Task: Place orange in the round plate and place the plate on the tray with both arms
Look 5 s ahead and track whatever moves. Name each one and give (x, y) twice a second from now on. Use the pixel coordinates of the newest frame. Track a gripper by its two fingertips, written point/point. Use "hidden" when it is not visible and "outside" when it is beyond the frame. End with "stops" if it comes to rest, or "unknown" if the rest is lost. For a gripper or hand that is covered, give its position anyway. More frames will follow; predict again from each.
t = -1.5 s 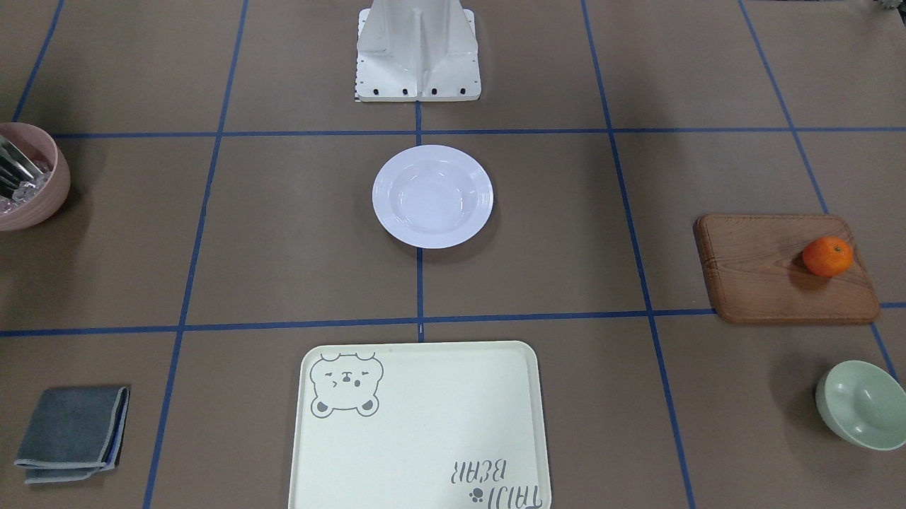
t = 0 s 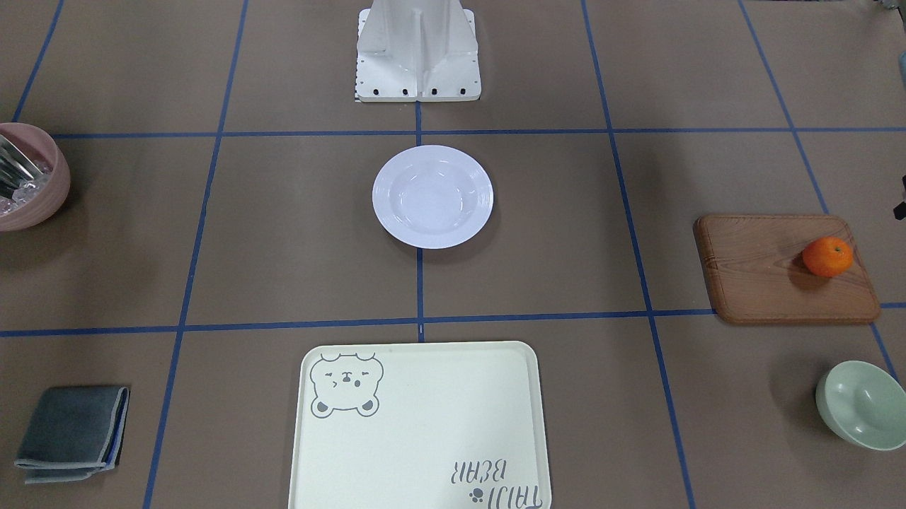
orange: (828, 256) (828, 256) (828, 256) (823, 257) (805, 261) (787, 264) (707, 258) (572, 242) (499, 228) (463, 215) (427, 202)
robot's left gripper: outside/(897, 218) (896, 260)/(842, 245) (861, 258)/(812, 246) (852, 255)/(805, 243) (837, 257)/(801, 247) (821, 265)/(783, 251) (723, 269)/(686, 251) (584, 251)/(546, 237) (486, 211)/(448, 202) (455, 197)/(420, 191) (443, 203)/(404, 197)
robot's right gripper: outside (56, 221)/outside (82, 213)/(19, 218) (83, 213)/(21, 218) (83, 213)/(21, 218) (83, 213)/(21, 217) (101, 209)/(41, 218) (148, 203)/(95, 213) (187, 199)/(137, 208) (217, 200)/(169, 208) (227, 197)/(178, 206)

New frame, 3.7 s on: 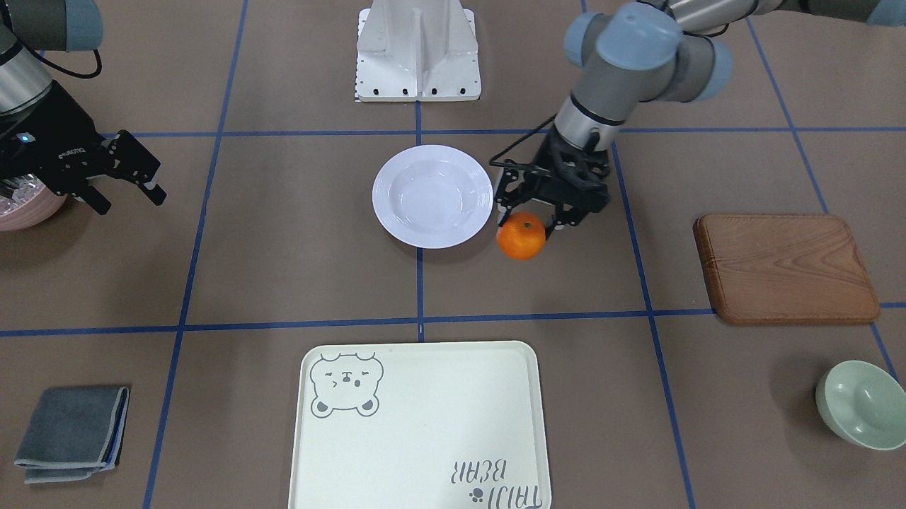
orange: (521, 236) (485, 223) (450, 210) (423, 201) stops
robot's left gripper: (538, 237)/(500, 225) (470, 198)/(433, 191) (444, 199)/(410, 193) (446, 202)/(399, 193) (522, 205)/(468, 190) (737, 240)/(669, 220) outside outside outside stops
robot's right gripper: (161, 200)/(110, 210) (203, 200)/(154, 208) (221, 199)/(173, 207) (231, 196)/(182, 205) (262, 194)/(217, 202) (317, 188)/(283, 189) (348, 161)/(319, 165) (375, 126)/(350, 134) (385, 129)/(363, 133) (396, 146)/(372, 148) (396, 154)/(374, 155)

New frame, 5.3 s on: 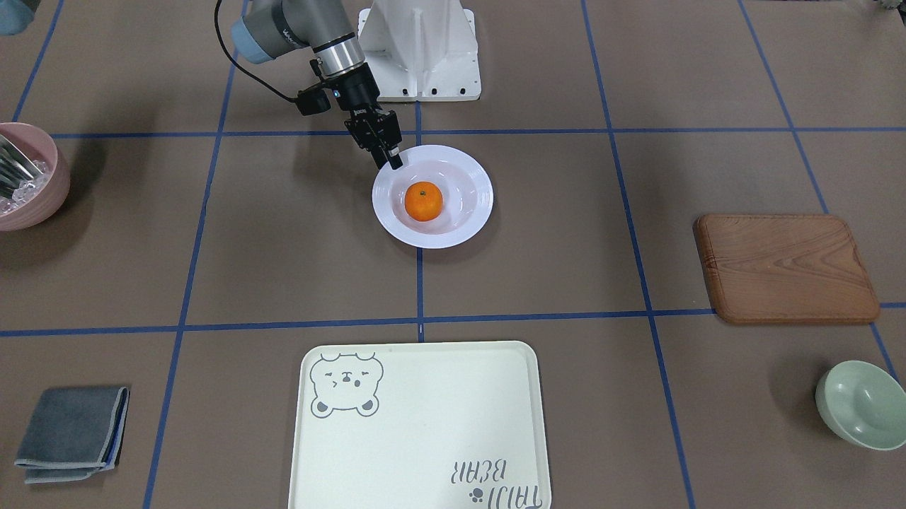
orange: (423, 201) (425, 202) (427, 204) (429, 205) (451, 213) (473, 222) (460, 267) (441, 340) (421, 414) (408, 462) (416, 435)
white round plate: (433, 197) (435, 198) (436, 199) (437, 201) (446, 200) (456, 199) (446, 238) (434, 309) (422, 381) (414, 433) (419, 430)
robot's right gripper: (397, 166)/(383, 166) (399, 176)/(387, 176) (395, 179)/(390, 179) (399, 174)/(395, 174) (404, 162)/(403, 162) (410, 160)/(409, 161) (400, 188)/(399, 189) (405, 278)/(404, 278) (395, 361)/(395, 360) (390, 376)/(389, 375) (416, 331)/(403, 322)

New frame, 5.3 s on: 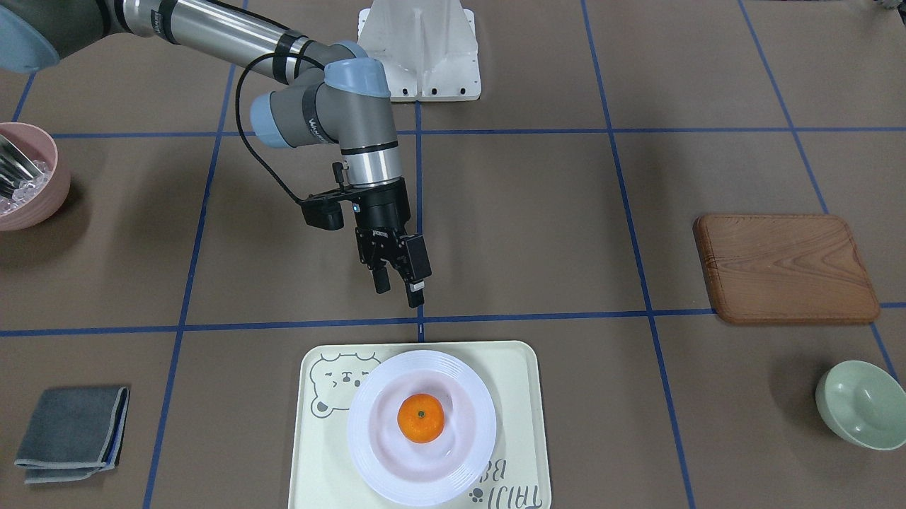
robot's right gripper: (418, 303)/(388, 292) (340, 290)/(295, 277) (169, 297)/(108, 295) outside outside outside outside outside outside stops

